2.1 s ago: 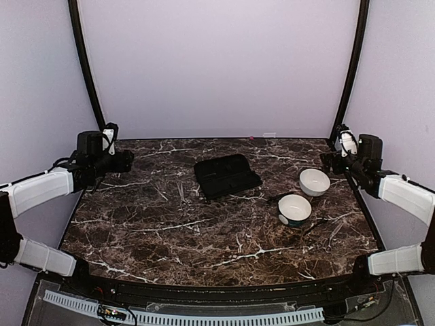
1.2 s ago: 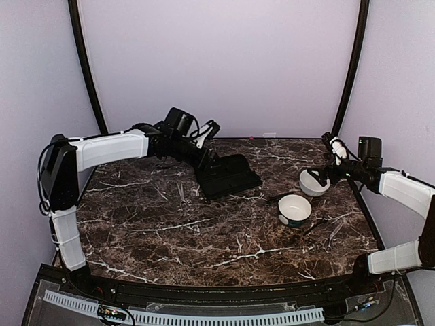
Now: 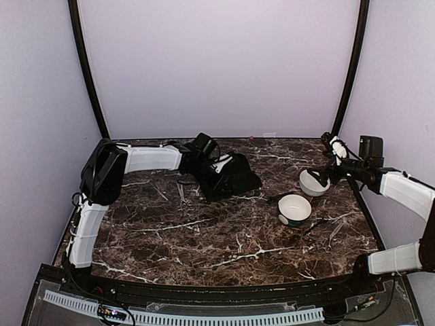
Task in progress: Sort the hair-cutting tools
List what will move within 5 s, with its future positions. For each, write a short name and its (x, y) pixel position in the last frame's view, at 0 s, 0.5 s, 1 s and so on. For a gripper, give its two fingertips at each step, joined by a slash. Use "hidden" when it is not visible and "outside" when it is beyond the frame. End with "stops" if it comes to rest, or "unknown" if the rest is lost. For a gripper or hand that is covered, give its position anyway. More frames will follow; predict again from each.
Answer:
black zippered tool case: (228, 177) (228, 178) (228, 182) (228, 197) (225, 218) (221, 224) (220, 228) stops
left gripper: (222, 194)/(228, 187) (220, 196)/(226, 190) (218, 201)/(224, 197) (214, 218)/(220, 214) (210, 242)/(216, 238) (202, 249)/(209, 245) (200, 251)/(210, 246) (199, 239)/(211, 231) (201, 232)/(210, 223) (208, 235)/(216, 227) (212, 237)/(220, 230)
right gripper: (324, 186)/(307, 170) (324, 187)/(307, 170) (323, 187)/(307, 171) (323, 188)/(306, 173) (322, 191)/(305, 176) (322, 191)/(305, 177) (330, 197)/(313, 186) (341, 210)/(325, 203) (344, 220)/(331, 215) (341, 224)/(331, 220) (336, 223)/(328, 220)

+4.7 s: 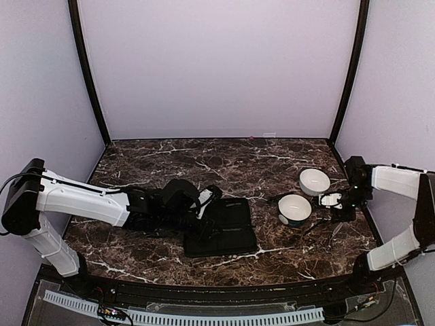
black hair clip: (315, 226) (315, 226) (315, 226) (315, 227) (313, 227) (279, 218) (252, 207) (245, 216) (243, 226) (240, 232) (235, 235)
left gripper: (212, 237)/(220, 230) (212, 237)/(221, 230) (213, 237)/(221, 230) (212, 237)/(220, 229) (195, 238)/(202, 226) (180, 249)/(185, 235) (183, 254)/(189, 240) (184, 256)/(190, 242) stops
right gripper: (339, 223)/(330, 220) (334, 223)/(326, 220) (331, 224)/(323, 221) (327, 228)/(323, 225) (325, 229)/(322, 226) (293, 219)/(291, 216) (268, 210)/(266, 207) (260, 218)/(259, 215) (256, 226)/(255, 223) (254, 233)/(253, 229) (248, 236)/(247, 233)

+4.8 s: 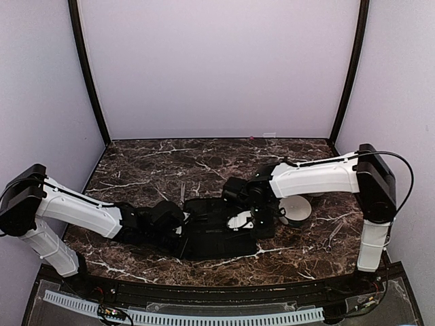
black hair clip: (237, 235) (232, 235) (226, 235) (223, 236) (221, 236) (221, 236) (221, 236) (221, 236) (221, 236) (221, 236) hidden
black hair clip: hidden hidden (279, 197) (279, 197) (279, 197) (279, 197) (279, 197) (279, 197) (277, 197) (273, 197) (255, 225)
left gripper: (185, 257)/(190, 243) (185, 257)/(190, 243) (185, 257)/(190, 243) (185, 258)/(190, 244) (181, 259)/(186, 245) (181, 251)/(187, 237) (187, 243)/(194, 231) (186, 247)/(192, 234) (180, 250)/(186, 237) (178, 249)/(184, 237) (171, 242)/(178, 230)
right gripper: (251, 236)/(249, 233) (245, 236)/(244, 233) (239, 236)/(238, 232) (236, 236)/(235, 232) (235, 246)/(233, 234) (260, 212)/(262, 205) (271, 190)/(280, 187) (272, 199)/(277, 196) (270, 200)/(274, 199) (263, 196)/(267, 195) (244, 226)/(248, 225)

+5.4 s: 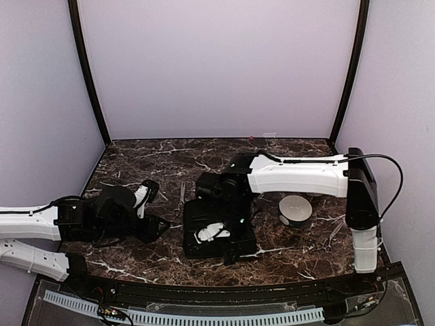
black hair clip: (239, 261) (242, 274) (242, 274) (237, 270) (237, 270) (237, 270) (237, 270) (237, 270) (231, 263) (209, 247) (185, 241)
left gripper: (162, 234)/(170, 223) (155, 236)/(164, 226) (154, 241)/(164, 231) (162, 247)/(171, 237) (181, 256)/(193, 247) (228, 269)/(246, 264) (226, 274)/(244, 271) (227, 275)/(239, 273) (221, 268)/(229, 266) (199, 251)/(205, 249) (171, 245)/(178, 243)
right gripper: (227, 264)/(231, 262) (229, 278)/(233, 276) (228, 278)/(234, 275) (231, 265)/(242, 260) (271, 224)/(286, 219) (305, 201)/(321, 209) (304, 196)/(321, 207) (303, 198)/(320, 207) (301, 201)/(318, 210) (295, 206)/(313, 213) (270, 226)/(287, 226)

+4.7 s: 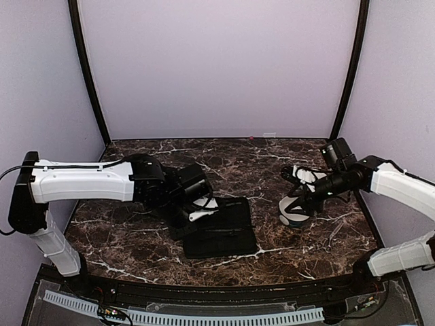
black hair clip: (188, 236) (183, 246) (188, 250) (197, 251) (210, 249) (215, 247) (215, 247) (215, 247) (217, 247) (221, 247) (224, 246)
left gripper: (176, 239)/(182, 238) (168, 250)/(174, 248) (173, 254)/(179, 252) (181, 256)/(187, 254) (192, 253)/(198, 251) (192, 253)/(198, 250) (183, 256)/(189, 252) (181, 260)/(186, 257) (187, 260)/(192, 257) (193, 259)/(198, 255) (197, 257)/(203, 254)
right gripper: (285, 210)/(306, 215) (259, 238)/(273, 235) (258, 242)/(270, 238) (258, 244)/(269, 239) (259, 244)/(270, 239) (258, 244)/(269, 239) (257, 244)/(268, 239) (257, 244)/(268, 239) (257, 244)/(268, 239) (259, 241)/(271, 237) (263, 237)/(277, 232)

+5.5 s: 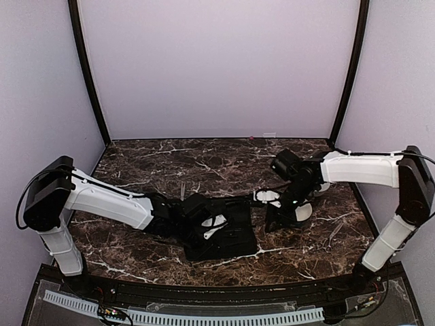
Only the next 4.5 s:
silver scissors: (181, 200) (181, 200) (181, 200) (181, 200) (181, 200) (181, 200) (179, 202) (152, 208) (145, 209) (145, 209)
left gripper: (202, 255)/(207, 252) (178, 229)/(188, 218) (134, 197)/(137, 183) (142, 200)/(149, 191) (171, 210)/(179, 204) (177, 208)/(183, 205) (175, 206)/(180, 204) (153, 203)/(157, 202) (145, 205)/(151, 205) (141, 208)/(151, 209)
right gripper: (266, 232)/(283, 227) (298, 187)/(317, 194) (326, 174)/(339, 191) (333, 170)/(344, 190) (334, 170)/(345, 190) (333, 170)/(345, 190) (331, 172)/(343, 191) stops

